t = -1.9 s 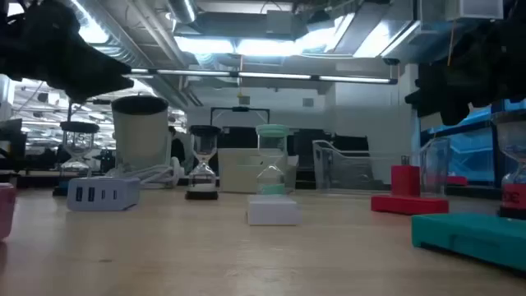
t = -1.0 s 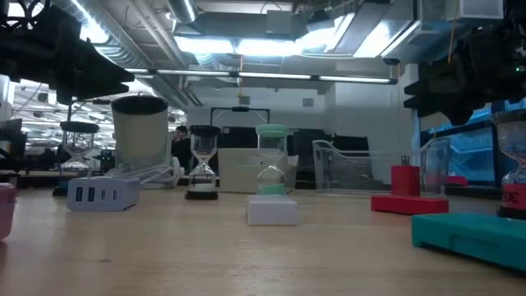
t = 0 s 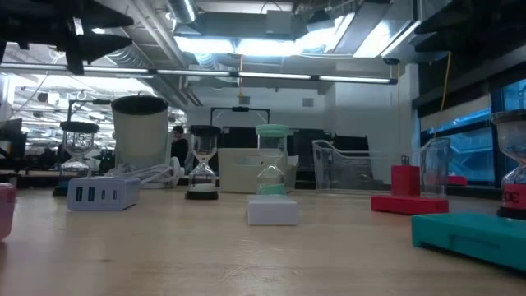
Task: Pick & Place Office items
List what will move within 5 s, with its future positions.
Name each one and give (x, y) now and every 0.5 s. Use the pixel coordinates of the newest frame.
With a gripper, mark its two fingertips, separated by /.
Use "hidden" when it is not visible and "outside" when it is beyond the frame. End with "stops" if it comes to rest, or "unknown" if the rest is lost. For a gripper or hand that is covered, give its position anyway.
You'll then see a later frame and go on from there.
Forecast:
red cube charger: (405, 180) (405, 180) (405, 180) (405, 180) (405, 180) (405, 180) (407, 180) (402, 163) (366, 91) (361, 84) (361, 132)
robot's right gripper: (416, 32)/(416, 49) (419, 24)/(406, 42) (405, 102)/(385, 101) (414, 152)/(389, 148) (420, 179)/(391, 172) (414, 181)/(390, 174) (413, 180)/(397, 176) (412, 170)/(400, 168) (361, 70)/(356, 71) (362, 81)/(365, 82) (358, 127)/(364, 126)

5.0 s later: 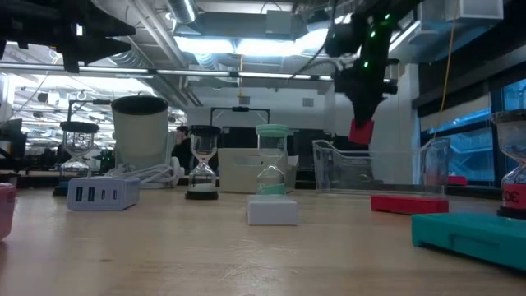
red cube charger: (361, 132) (368, 167) (369, 174) (368, 179) stops
robot's left gripper: (133, 46)/(136, 32) (133, 45)/(136, 32) (133, 45)/(136, 32) (133, 45)/(136, 32) (133, 45)/(136, 32) (134, 34)/(136, 20) (154, 27)/(154, 13) (167, 50)/(144, 39) (121, 115)/(46, 114) (143, 168)/(78, 180) (128, 203)/(76, 210)
robot's right gripper: (358, 127)/(364, 126) (366, 168)/(371, 167) (365, 168)/(371, 168) (364, 168)/(371, 168) (366, 163)/(376, 161) (355, 107)/(364, 107) (360, 65)/(368, 69) (361, 61)/(369, 66) stops

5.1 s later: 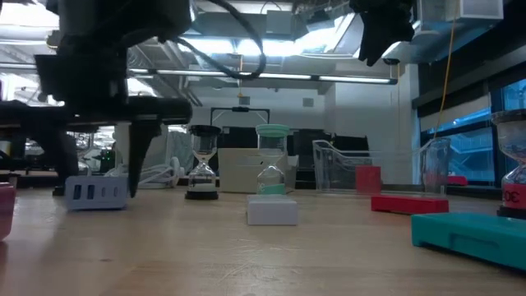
lavender multi-port USB charger: (97, 193) (150, 128) (203, 62) (248, 13) (262, 31) (267, 32) (269, 29) (272, 26) (274, 26) (302, 56) (369, 110)
robot's left gripper: (130, 197)/(81, 204) (168, 155)/(126, 165) (214, 68)/(203, 78) (247, 24)/(253, 30) (258, 41)/(268, 50) (264, 39)/(275, 46) (272, 31)/(283, 36) (271, 31)/(282, 36) (270, 26)/(284, 33) (238, 15)/(255, 31) (255, 26)/(272, 36)
robot's right gripper: (361, 60)/(369, 66) (361, 61)/(369, 65) (355, 52)/(364, 62) (303, 7)/(310, 29) (281, 16)/(292, 40) (273, 23)/(287, 42) (274, 25)/(286, 41) (276, 25)/(281, 33) (275, 23)/(280, 31) (302, 53)/(308, 59) (371, 111)/(377, 111)

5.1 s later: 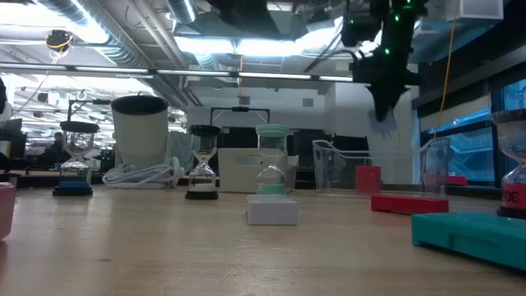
lavender multi-port USB charger: (382, 121) (398, 144) (398, 159) (401, 173) (399, 177) (398, 182) stops
robot's left gripper: (267, 35)/(280, 37) (263, 39)/(270, 33) outside outside outside outside (181, 11)/outside (181, 11)/outside (175, 18)/(180, 7) (173, 26)/(178, 17) (173, 26)/(178, 17)
robot's right gripper: (379, 120)/(385, 119) (400, 143)/(406, 141) (394, 160)/(401, 159) (400, 173)/(407, 171) (396, 174)/(405, 171) (375, 141)/(385, 140) (324, 108)/(329, 115) (303, 71)/(297, 82) (286, 86)/(273, 104) (273, 108)/(265, 119) (267, 124)/(261, 132)

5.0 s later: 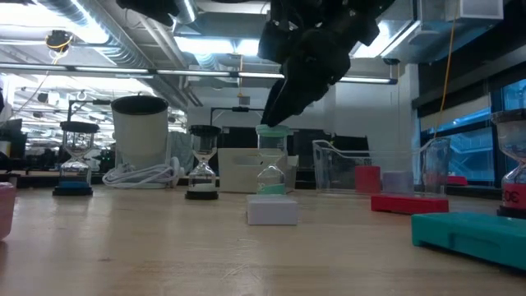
mint green hourglass: (272, 163) (271, 163) (270, 163) (270, 131) (273, 119) (280, 143) (280, 153) (279, 161) stops
robot's right gripper: (267, 124)/(261, 132) (268, 132)/(263, 138) (268, 133)/(263, 138) (268, 108)/(266, 116) (278, 78)/(285, 83) (275, 122)/(284, 125) (278, 133)/(288, 135) (277, 141)/(287, 143) stops

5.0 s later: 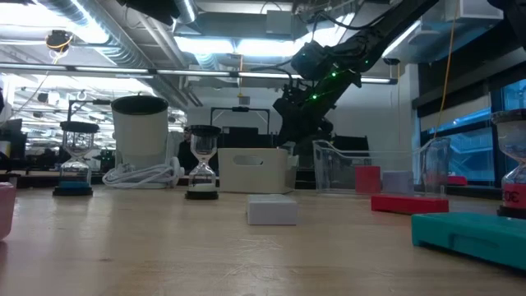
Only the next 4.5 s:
robot's left gripper: (173, 25)/(179, 18) (173, 25)/(179, 18) (173, 25)/(179, 18) (173, 26)/(179, 17) (179, 57)/(178, 51) (205, 101)/(204, 101) (201, 103)/(202, 101) (176, 84)/(181, 78) (192, 95)/(185, 85) (201, 104)/(196, 94)
robot's right gripper: (278, 143)/(289, 145) (274, 141)/(288, 144) (282, 88)/(293, 97) (245, 67)/(245, 87) (276, 87)/(279, 101) (308, 94)/(311, 106) (310, 95)/(313, 108) stops

